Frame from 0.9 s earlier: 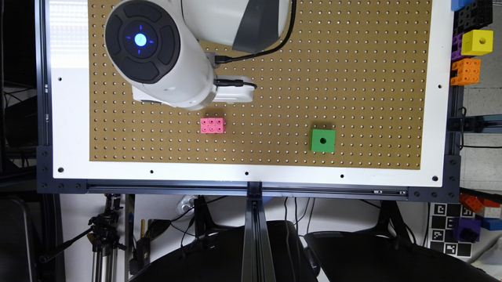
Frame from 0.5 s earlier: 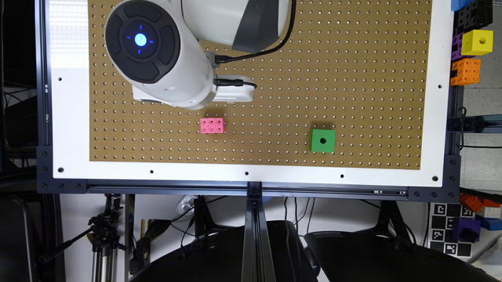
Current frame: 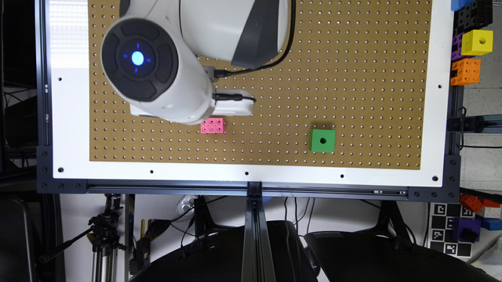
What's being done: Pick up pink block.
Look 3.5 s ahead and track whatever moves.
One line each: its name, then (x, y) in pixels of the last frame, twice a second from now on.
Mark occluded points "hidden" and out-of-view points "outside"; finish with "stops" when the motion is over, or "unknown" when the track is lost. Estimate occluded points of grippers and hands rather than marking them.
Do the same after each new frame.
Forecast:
gripper: (208, 111) (203, 121) (214, 130) (212, 133) (214, 128) (216, 128) (214, 130) (209, 130)

